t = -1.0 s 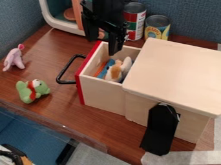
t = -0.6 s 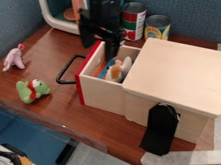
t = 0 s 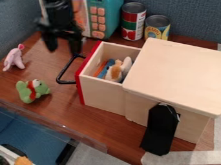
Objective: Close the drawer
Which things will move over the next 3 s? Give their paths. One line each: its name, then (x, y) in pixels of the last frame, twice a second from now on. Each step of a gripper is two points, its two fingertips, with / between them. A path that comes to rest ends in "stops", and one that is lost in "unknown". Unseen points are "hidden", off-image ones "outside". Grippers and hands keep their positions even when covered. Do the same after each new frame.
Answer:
wooden drawer with red front: (108, 78) (107, 78) (106, 77) (109, 78) (131, 83) (148, 88) (150, 88)
black robot gripper: (52, 51)/(76, 57) (51, 65)/(70, 63) (61, 69)/(70, 69) (67, 73)/(72, 72) (88, 74)/(93, 73) (106, 77)/(112, 76) (108, 77)/(113, 76)

